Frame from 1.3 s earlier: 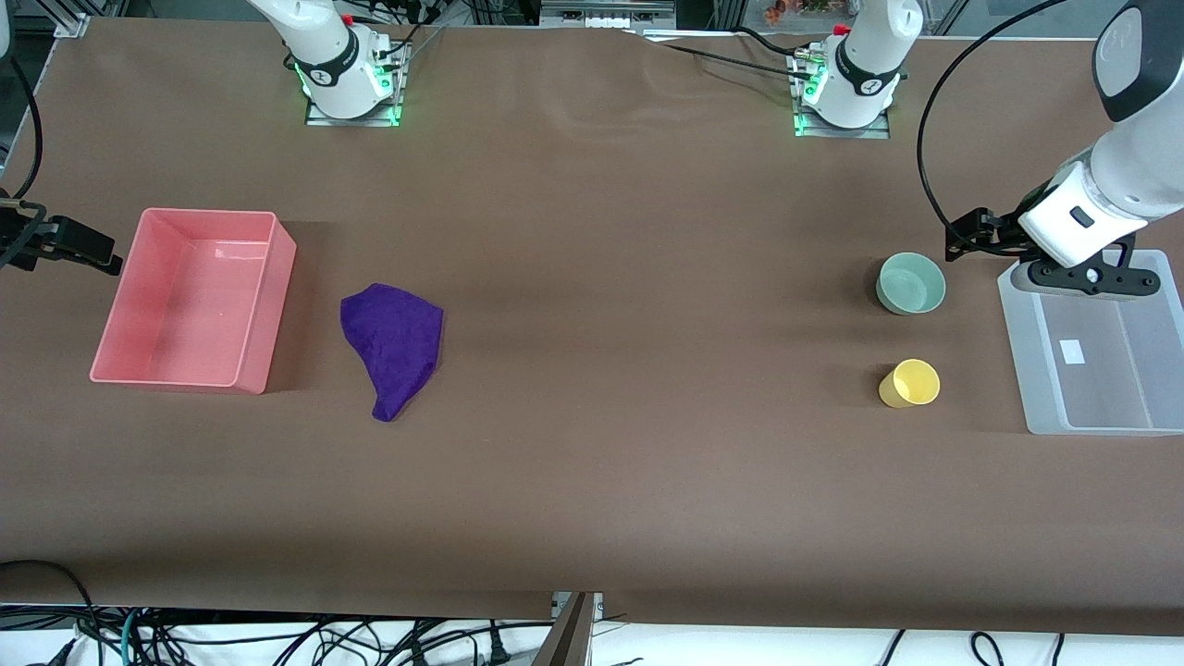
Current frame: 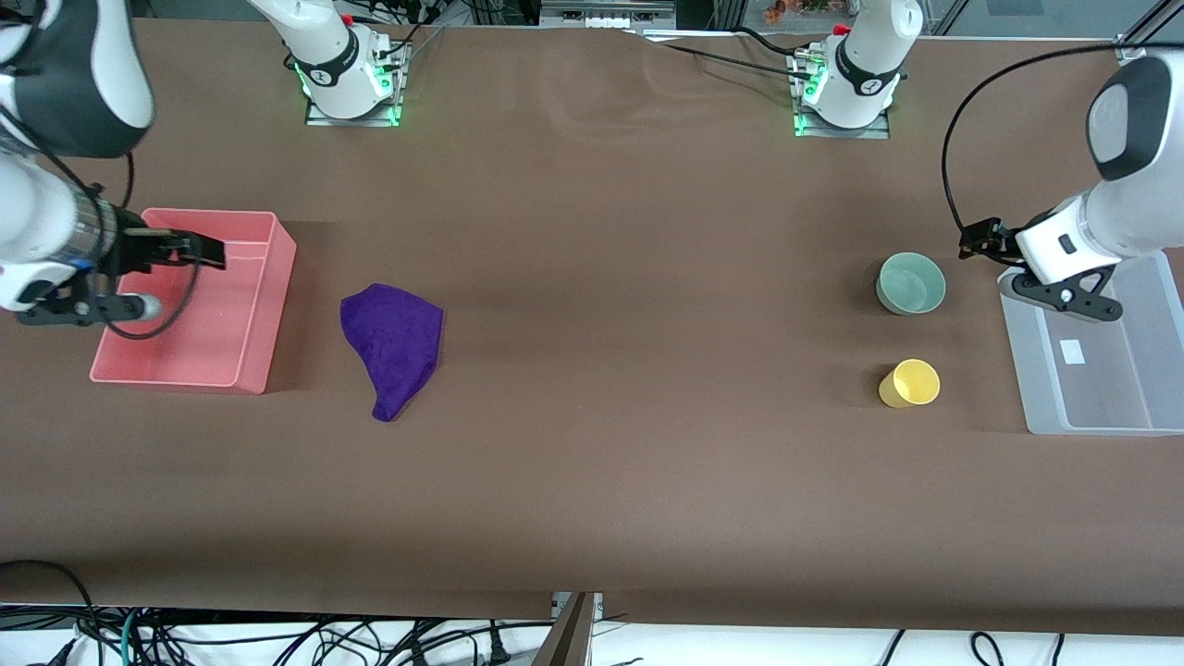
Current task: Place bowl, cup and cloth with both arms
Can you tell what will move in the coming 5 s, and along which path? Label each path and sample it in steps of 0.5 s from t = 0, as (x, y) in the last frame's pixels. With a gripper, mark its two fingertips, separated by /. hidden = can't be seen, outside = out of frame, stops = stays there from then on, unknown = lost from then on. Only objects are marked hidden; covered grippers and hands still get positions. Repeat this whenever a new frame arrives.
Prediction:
purple cloth: (392, 344) (392, 344) (392, 344) (392, 347) (392, 352) (364, 350) (201, 315) (160, 292) (201, 297) (212, 305) (213, 305)
green bowl: (910, 283) (910, 283) (910, 283) (977, 287) (1068, 292) (1103, 315) (1089, 332) (1086, 335) (1086, 335) hidden hidden
robot's left gripper: (964, 254)/(1023, 272) (928, 280)/(968, 309) (918, 307)/(936, 323) (941, 321)/(943, 323) (1074, 324)/(1076, 326) (1137, 341)/(1138, 343) (1121, 353)/(1140, 369) (1101, 335)/(1153, 373) (965, 360)/(1015, 385) (928, 386)/(976, 407) (919, 395)/(942, 404)
robot's right gripper: (154, 267)/(221, 264) (271, 308)/(328, 308) (343, 330)/(392, 331) (375, 336)/(419, 336) (394, 338)/(405, 338) (371, 340)/(371, 340) (203, 298)/(203, 298) (153, 269)/(153, 269) (203, 276)/(203, 276) (162, 288)/(195, 282) (116, 293)/(185, 279)

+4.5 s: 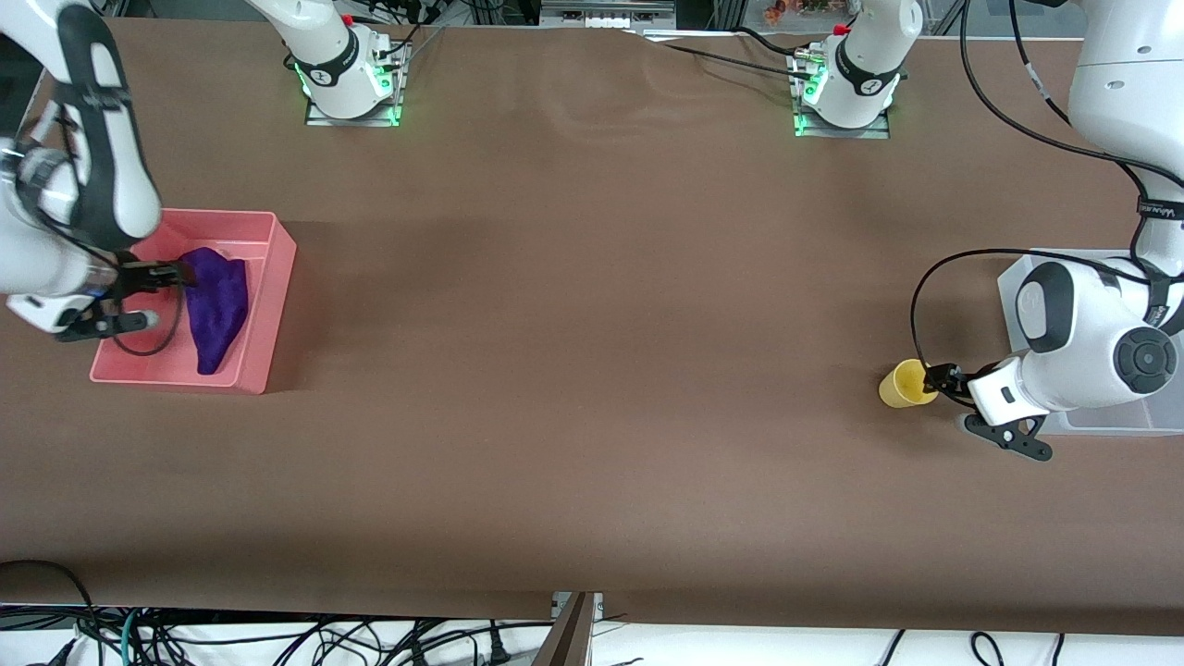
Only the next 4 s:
yellow cup: (908, 383) (913, 389) (970, 375) (1046, 355) (1123, 342) (1104, 373) (1097, 383) stops
robot's left gripper: (927, 387)/(975, 407) (920, 396)/(940, 404) (944, 399)/(946, 400) (1070, 367)/(1072, 368) (1155, 349)/(1157, 350) (1121, 366)/(1140, 377) (1106, 340)/(1164, 376) (1019, 321)/(1090, 346) (962, 290)/(1036, 295)
robot's right gripper: (154, 289)/(191, 282) (115, 293)/(185, 279) (25, 255)/(112, 241) (55, 238)/(135, 232) (85, 247)/(164, 238) stops

